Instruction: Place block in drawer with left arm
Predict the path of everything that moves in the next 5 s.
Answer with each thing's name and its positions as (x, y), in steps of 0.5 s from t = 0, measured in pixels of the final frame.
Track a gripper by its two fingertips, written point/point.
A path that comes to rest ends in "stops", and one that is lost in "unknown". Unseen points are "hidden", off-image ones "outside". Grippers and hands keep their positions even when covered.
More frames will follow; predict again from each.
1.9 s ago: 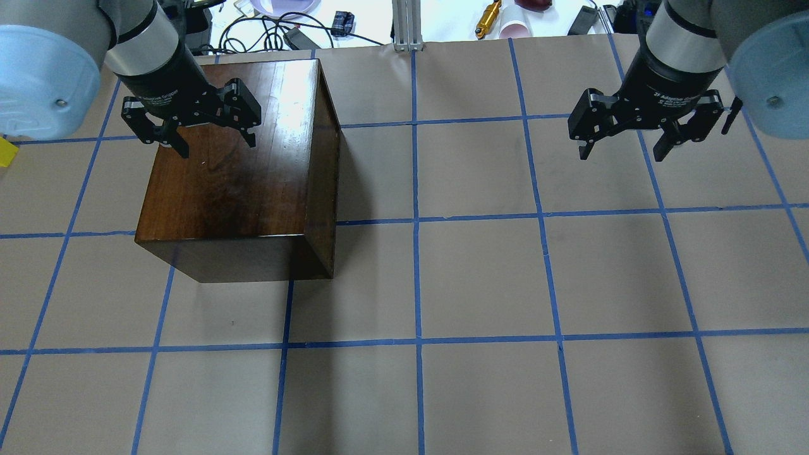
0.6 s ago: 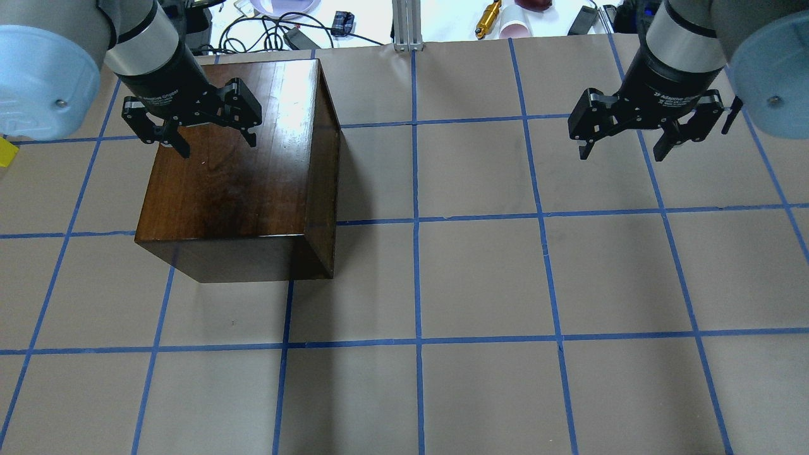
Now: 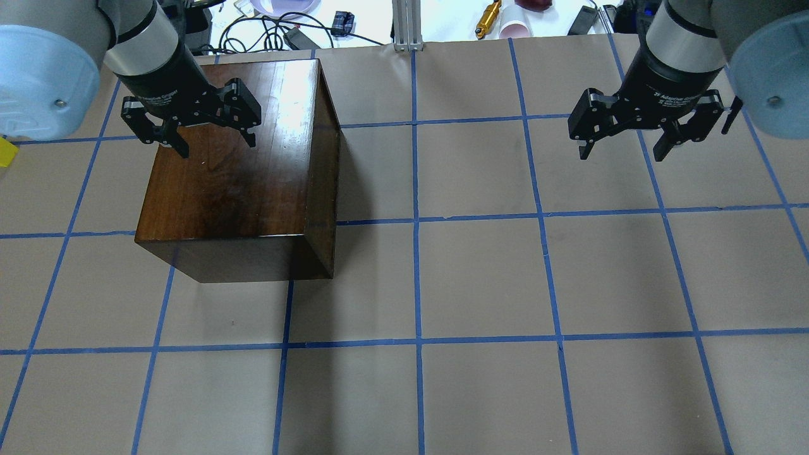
robot's left gripper: (190, 155)/(252, 145) (188, 153)/(250, 145) (152, 151)/(214, 141) (83, 145)/(146, 127) (35, 153)/(93, 137) (27, 163)/(78, 154) (59, 163)/(102, 156) (91, 163)/(127, 156) (113, 164)/(145, 154) (128, 164)/(158, 152) (136, 167)/(164, 154)

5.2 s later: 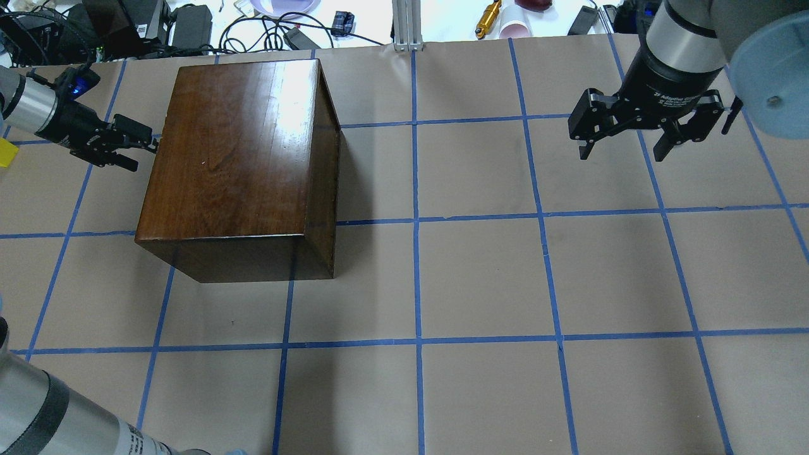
wooden drawer: hidden hidden (187, 162) (183, 163) (180, 163) (176, 164) (173, 164) (170, 165) (166, 166) (163, 166) (160, 167)
robot's left gripper: (138, 169)/(167, 156) (140, 171)/(168, 157) (138, 171)/(167, 158) (132, 170)/(161, 158) (127, 170)/(158, 159) (120, 166)/(152, 156) (115, 164)/(148, 155) (111, 162)/(144, 154) (109, 163)/(142, 155) (103, 163)/(137, 156) (99, 161)/(133, 155)

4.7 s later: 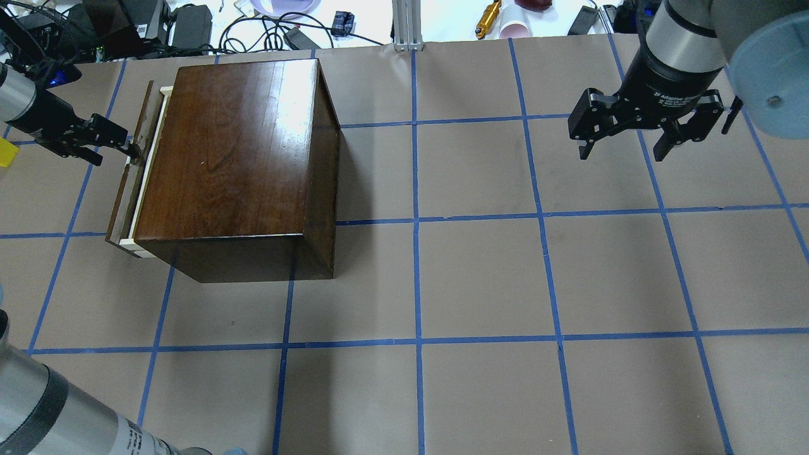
wooden drawer: (162, 167) (159, 167) (156, 168) (153, 168) (150, 168) (148, 168) (142, 169) (136, 169) (133, 170) stops
robot's left gripper: (102, 163)/(136, 156) (97, 159)/(132, 153) (95, 159)/(130, 154) (95, 158)/(129, 154) (91, 157)/(126, 153) (87, 155)/(122, 153) (82, 156)/(116, 154) (74, 155)/(109, 153) (68, 155)/(103, 154) (65, 155)/(100, 155) (38, 141)/(77, 141)

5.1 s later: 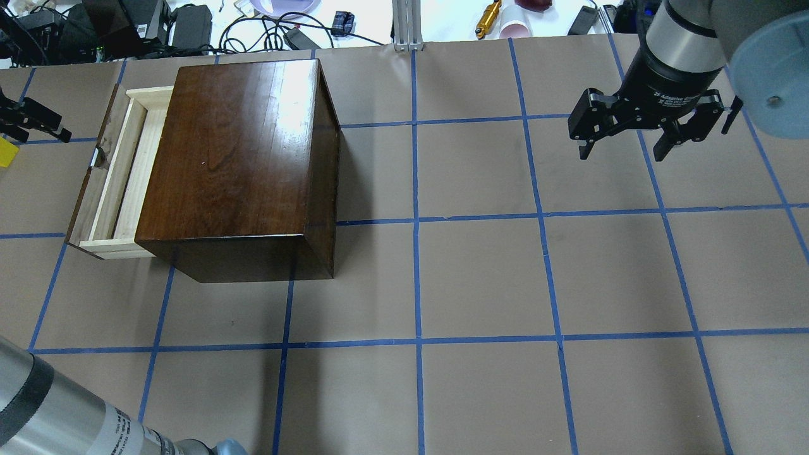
robot's left gripper: (28, 139)/(67, 139) outside/(34, 139) outside/(27, 144) outside/(3, 151) outside outside outside outside outside/(8, 150) outside/(12, 153) outside/(0, 148)

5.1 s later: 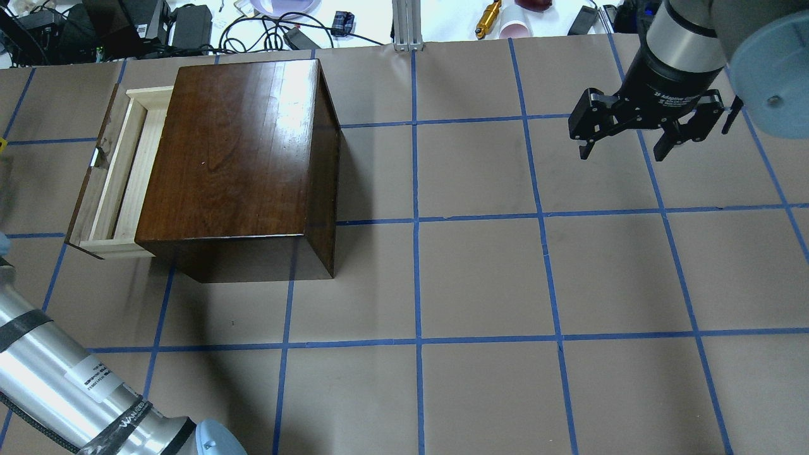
yellow block: (0, 144) hidden hidden (12, 94) (59, 93) (85, 114) (108, 134) (117, 144) (126, 155) (131, 158) (135, 161)
robot's left gripper: outside outside outside outside/(11, 88) (55, 95)/(83, 90) (98, 113)/(124, 112) (102, 138)/(128, 139) (112, 152)/(138, 153) (122, 158)/(146, 159) (129, 161)/(153, 160) (117, 159)/(157, 158)

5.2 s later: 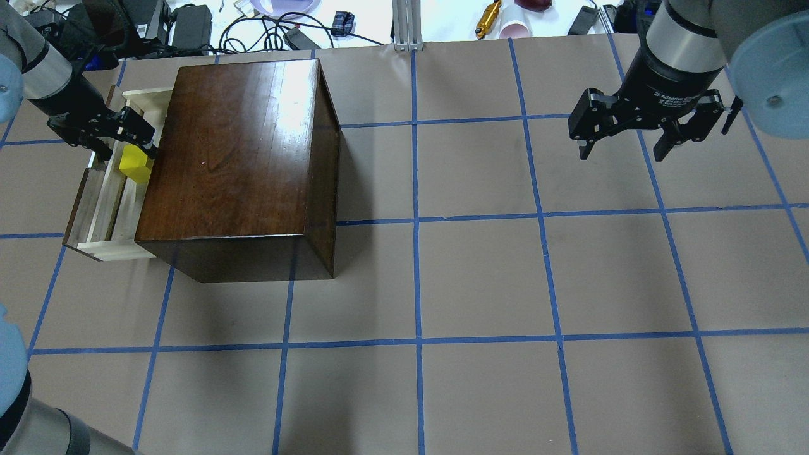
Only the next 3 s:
robot's left gripper: (111, 158)/(154, 157) (83, 138)/(131, 136) (96, 112)/(154, 106) (176, 122)/(237, 115) (190, 156)/(251, 150) stops

